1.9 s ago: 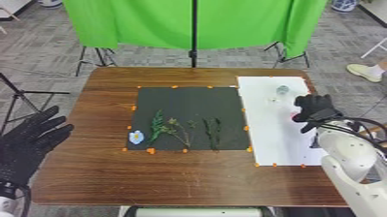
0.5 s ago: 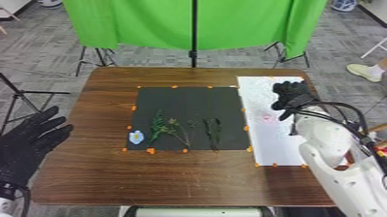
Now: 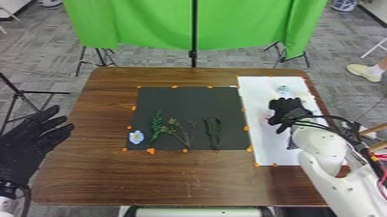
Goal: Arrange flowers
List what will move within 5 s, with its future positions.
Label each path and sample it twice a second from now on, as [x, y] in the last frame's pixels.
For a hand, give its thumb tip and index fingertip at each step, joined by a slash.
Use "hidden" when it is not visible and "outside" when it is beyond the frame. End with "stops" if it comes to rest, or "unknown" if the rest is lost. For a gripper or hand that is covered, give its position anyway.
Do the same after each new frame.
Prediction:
pink flower: [268, 119] hidden hidden [178, 90] [156, 108] hidden hidden hidden [156, 108] stops
left hand: [68, 134]/[73, 126] [68, 134]/[73, 126] [68, 134]/[74, 126] [79, 131]/[82, 124] [87, 127]/[91, 118] [96, 123]/[99, 115] [92, 127]/[96, 118] [89, 131]/[93, 122] [85, 134]/[90, 125] stops
right hand: [269, 122]/[270, 106] [264, 121]/[266, 113] [230, 109]/[230, 98] [177, 96]/[175, 84] [154, 113]/[149, 101] [153, 107]/[148, 92] [169, 91]/[167, 72] [185, 74]/[185, 53] [237, 81]/[242, 59] [304, 112]/[312, 95] [306, 121]/[312, 107]

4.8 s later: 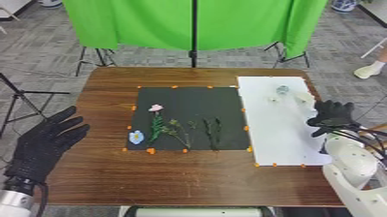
bluish-white flower: [312, 115] hidden hidden hidden [164, 116] [161, 116] [160, 120] hidden hidden hidden hidden
right hand: [308, 122]/[316, 107] [302, 119]/[307, 108] [279, 118]/[282, 109] [232, 119]/[231, 109] [184, 119]/[181, 109] [161, 119]/[155, 108] [158, 124]/[152, 113] [158, 123]/[152, 113] [157, 122]/[151, 112] [160, 121]/[154, 109] [164, 121]/[158, 109]

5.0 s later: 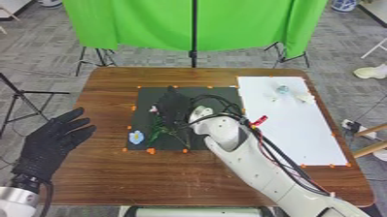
small white flower with olive centre: [273, 99] [273, 99] [273, 99] [273, 99] [273, 99] hidden hidden [273, 99] [273, 99] [273, 99] [245, 94]
right hand: [164, 121]/[158, 109] [169, 118]/[163, 105] [169, 118]/[164, 106] [168, 121]/[163, 109] [169, 119]/[164, 105] [203, 105]/[201, 89] [258, 91]/[260, 76] [281, 106]/[283, 91] [275, 108]/[278, 93] [270, 105]/[273, 94] [243, 100]/[244, 90]

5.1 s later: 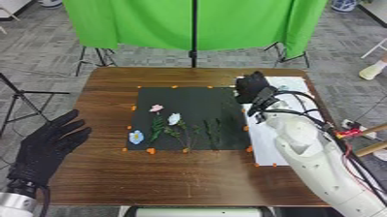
small white flower with olive centre: [238, 93] [211, 103] [196, 113] [193, 116] [187, 121] [186, 119] [196, 119] [198, 119] [198, 119] [198, 119] [194, 121]
right hand: [236, 99]/[237, 89] [210, 109]/[208, 97] [197, 118]/[193, 107] [193, 121]/[189, 109] [188, 122]/[186, 109] [186, 119]/[186, 102] [186, 116]/[187, 99] [192, 112]/[192, 98] [198, 114]/[196, 100] [203, 115]/[199, 103] [199, 120]/[194, 108]

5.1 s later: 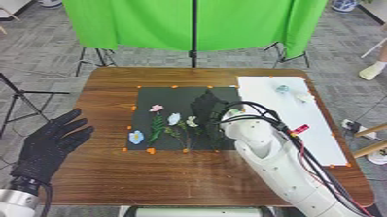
large cream flower: [304, 98] [304, 98] [304, 98] [304, 98] [304, 98] [303, 98] [293, 98] [257, 98] [221, 97] [211, 104] [209, 109]
right hand: [197, 121]/[192, 109] [211, 105]/[209, 91] [255, 99]/[258, 82] [295, 101]/[302, 83] [296, 101]/[302, 87] [296, 101]/[302, 91] [288, 101]/[293, 93] [255, 101]/[258, 92] [223, 101]/[223, 91] [213, 107]/[211, 97] [212, 112]/[209, 101]

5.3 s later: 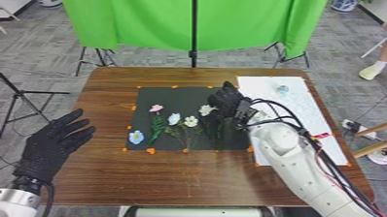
teal flower: [282, 90] [282, 90] [282, 90] [282, 90] hidden hidden [247, 118] [238, 126] [233, 130] [230, 131] [229, 131]
right hand: [212, 113]/[209, 101] [230, 100]/[228, 76] [250, 97]/[249, 72] [272, 101]/[273, 81] [281, 98]/[281, 90] [259, 105]/[258, 97] [242, 115]/[239, 107] [234, 123]/[230, 115] [227, 127]/[226, 117] [224, 126]/[223, 115] [257, 114]/[252, 93]

